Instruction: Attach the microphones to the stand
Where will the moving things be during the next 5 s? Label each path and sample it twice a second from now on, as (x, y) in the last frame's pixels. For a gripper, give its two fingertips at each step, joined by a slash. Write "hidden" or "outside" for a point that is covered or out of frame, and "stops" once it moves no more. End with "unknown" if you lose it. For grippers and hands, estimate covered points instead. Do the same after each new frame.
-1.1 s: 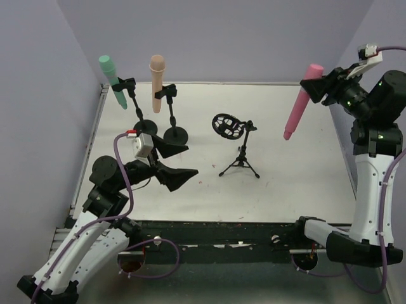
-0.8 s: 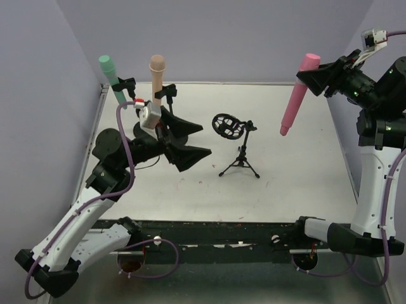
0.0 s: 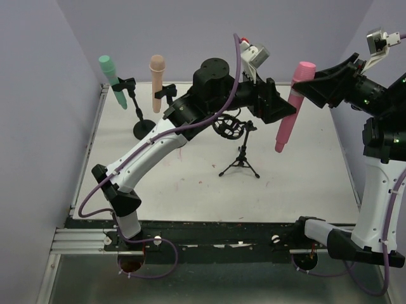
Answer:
pink microphone: (294, 105) (293, 106) (292, 106) (252, 95) (247, 80) (252, 81) (249, 92) (241, 109) (232, 122) (226, 130) (226, 130)
robot's left gripper: (279, 93)/(294, 107) (290, 99)/(301, 109) (296, 103)/(301, 108) (253, 94)/(258, 102) (248, 75)/(253, 84) (253, 80)/(258, 88) (249, 93)/(254, 101) (242, 109)/(247, 116) (237, 108)/(245, 121) (213, 110)/(228, 133) (168, 155)/(186, 172)
robot's right gripper: (295, 82)/(301, 76) (294, 83)/(299, 78) (291, 89)/(300, 77) (288, 112)/(298, 91) (267, 151)/(277, 141) (269, 146)/(281, 133) (269, 145)/(281, 133) (269, 146)/(281, 133) (268, 146)/(280, 134) (265, 157)/(273, 141) (252, 156)/(250, 136)

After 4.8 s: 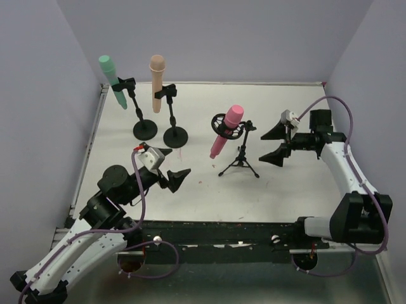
pink microphone: (226, 130) (226, 130) (226, 130) (224, 127) (223, 106) (203, 78) (196, 80) (197, 93) stops
black tripod stand with ring mount: (237, 144) (237, 144) (237, 144) (237, 143) (237, 127) (215, 105) (209, 105) (210, 113) stops
robot's left gripper: (173, 149)/(191, 168) (165, 153)/(184, 170) (164, 152)/(183, 168) (163, 152)/(182, 168) (162, 151)/(182, 167) (156, 149)/(177, 164) (156, 148)/(177, 163) (155, 148)/(176, 163) (154, 148)/(175, 163) (148, 147)/(171, 158) (144, 148)/(167, 158)
robot's right gripper: (259, 158)/(260, 138) (248, 156)/(243, 137) (243, 158)/(241, 139) (239, 143)/(238, 141) (248, 123)/(249, 122) (214, 99)/(215, 98) (210, 101)/(211, 100) (212, 113)/(213, 110) (214, 124)/(221, 109) (278, 104)/(300, 98) (298, 119)/(322, 121)

